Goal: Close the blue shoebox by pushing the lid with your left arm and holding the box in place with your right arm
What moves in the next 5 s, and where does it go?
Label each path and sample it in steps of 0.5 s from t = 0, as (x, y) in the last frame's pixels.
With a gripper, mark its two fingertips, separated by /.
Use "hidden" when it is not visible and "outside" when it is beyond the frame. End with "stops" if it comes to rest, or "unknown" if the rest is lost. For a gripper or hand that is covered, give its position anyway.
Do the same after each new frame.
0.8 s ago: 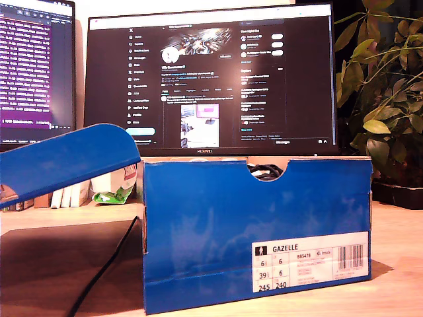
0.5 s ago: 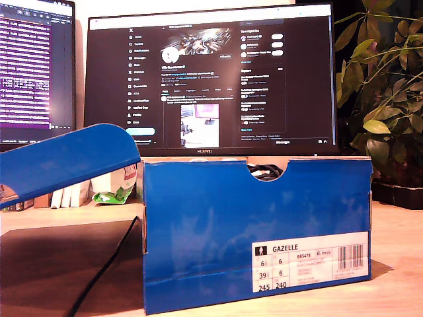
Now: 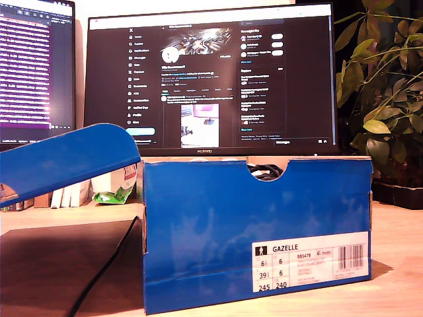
blue shoebox: (256, 228) (256, 228) (256, 228) (256, 228) (257, 228) (257, 227) (261, 227) stops
blue shoebox lid: (67, 162) (67, 162) (67, 162) (67, 162) (68, 162) (68, 161) (71, 151) (82, 117) (111, 88) (154, 73) (243, 103)
left gripper: outside outside outside outside outside outside outside outside outside (116, 30)/(114, 27) (190, 64)/(188, 62)
right gripper: outside outside outside (389, 119)/(387, 116) (360, 155)/(357, 153) (331, 162)/(328, 160) (312, 166)/(310, 164) (311, 166)/(308, 164) (310, 166)/(307, 164) (313, 161)/(310, 159) (323, 111)/(320, 109)

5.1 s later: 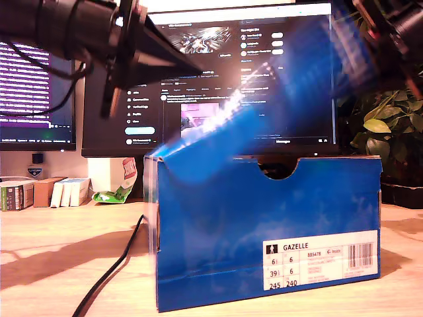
blue shoebox lid: (262, 111) (270, 162) (266, 169) (264, 173) stops
left gripper: (204, 73)/(202, 71) (165, 90)/(163, 87) (131, 71)/(129, 68) (85, 38)/(85, 35) (46, 25)/(45, 22) (22, 17)/(21, 15) outside outside outside outside outside
right gripper: (324, 100)/(321, 98) (294, 104)/(291, 102) (293, 120)/(291, 118) (342, 64)/(339, 61) outside outside outside outside outside outside outside

